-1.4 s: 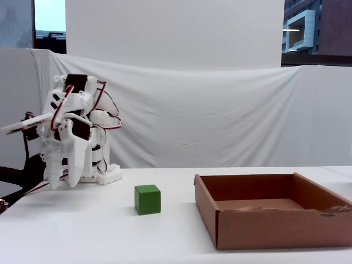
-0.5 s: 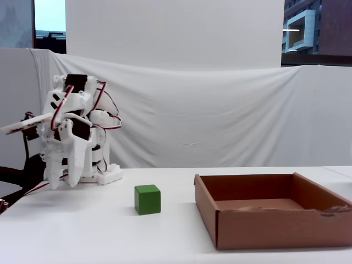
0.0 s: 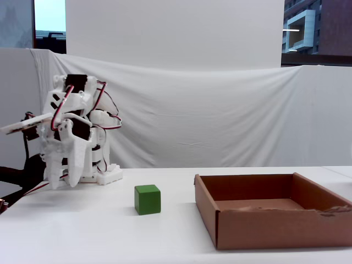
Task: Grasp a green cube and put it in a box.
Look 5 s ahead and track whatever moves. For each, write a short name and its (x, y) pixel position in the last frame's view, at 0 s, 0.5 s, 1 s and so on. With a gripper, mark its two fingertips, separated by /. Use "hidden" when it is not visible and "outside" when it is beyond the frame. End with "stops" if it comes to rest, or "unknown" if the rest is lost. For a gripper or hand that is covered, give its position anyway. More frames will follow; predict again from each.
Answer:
gripper: (54, 189)/(73, 186) (75, 185)/(98, 183) (96, 182)/(124, 180) (107, 183)/(139, 179) (110, 184)/(149, 178) (118, 191)/(157, 185) (122, 194)/(161, 188) (125, 196)/(163, 189) (128, 198)/(165, 192) (131, 199)/(165, 192) (133, 196)/(163, 191)

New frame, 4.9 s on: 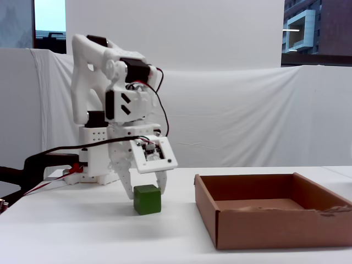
green cube: (147, 200) (153, 187) (159, 174) (164, 161) (187, 160) (210, 160) (219, 169) (221, 183) (223, 191) (221, 194) (219, 196)
gripper: (132, 199)/(162, 194) (139, 186)/(167, 181) (145, 172)/(173, 167) (152, 158)/(178, 153) (176, 157)/(200, 152) (200, 157)/(222, 151) (210, 167)/(230, 161) (211, 181)/(232, 175) (214, 188)/(235, 183) (213, 186)/(236, 181) (200, 177)/(226, 171)

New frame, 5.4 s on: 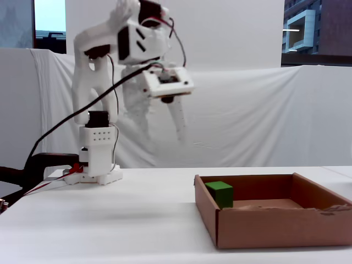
gripper: (150, 155)/(184, 145) (93, 174)/(115, 169) (60, 186)/(77, 184) (52, 189)/(69, 186) stops

